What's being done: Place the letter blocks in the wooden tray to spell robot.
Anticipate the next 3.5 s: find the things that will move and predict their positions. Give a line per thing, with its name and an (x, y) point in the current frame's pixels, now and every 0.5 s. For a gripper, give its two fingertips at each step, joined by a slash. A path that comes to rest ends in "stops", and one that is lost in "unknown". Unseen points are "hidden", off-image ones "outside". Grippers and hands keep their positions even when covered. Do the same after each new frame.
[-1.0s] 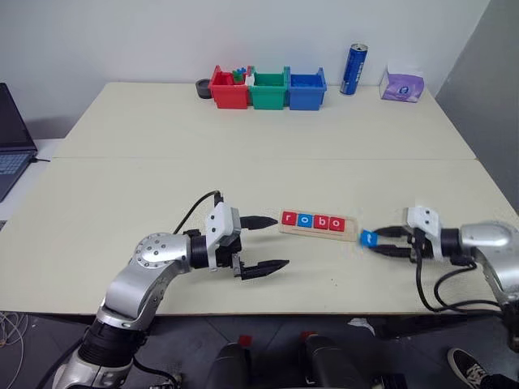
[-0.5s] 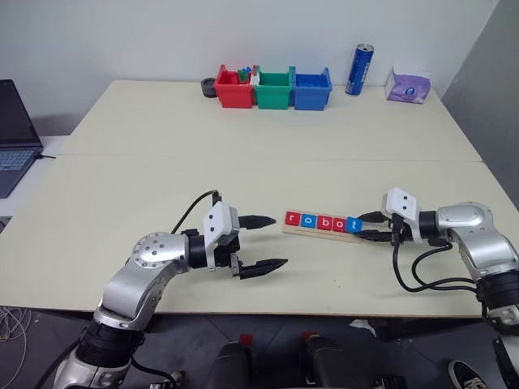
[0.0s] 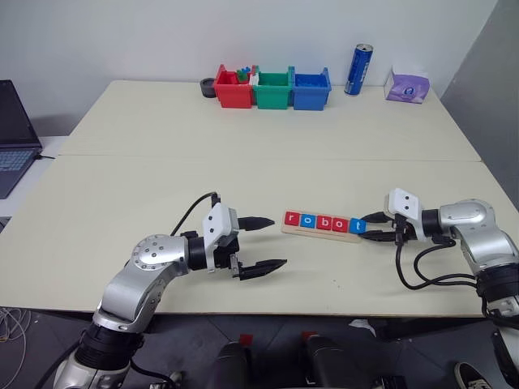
blue letter t block: (358, 226) (357, 226) (356, 227) (355, 227) (354, 227) (350, 226) stops
left gripper: (275, 222)/(287, 261) (274, 221)/(287, 259) (274, 220)/(287, 259) (274, 220)/(287, 259) (274, 220)/(287, 258) (273, 220)/(286, 257) (272, 219)/(285, 257) (259, 218)/(274, 253)
right gripper: (360, 219)/(358, 234) (359, 218)/(357, 235) (361, 215)/(359, 235) (366, 221)/(365, 227) (365, 223)/(365, 225) (358, 224)/(358, 226) (354, 222)/(354, 224) (358, 221)/(353, 254)

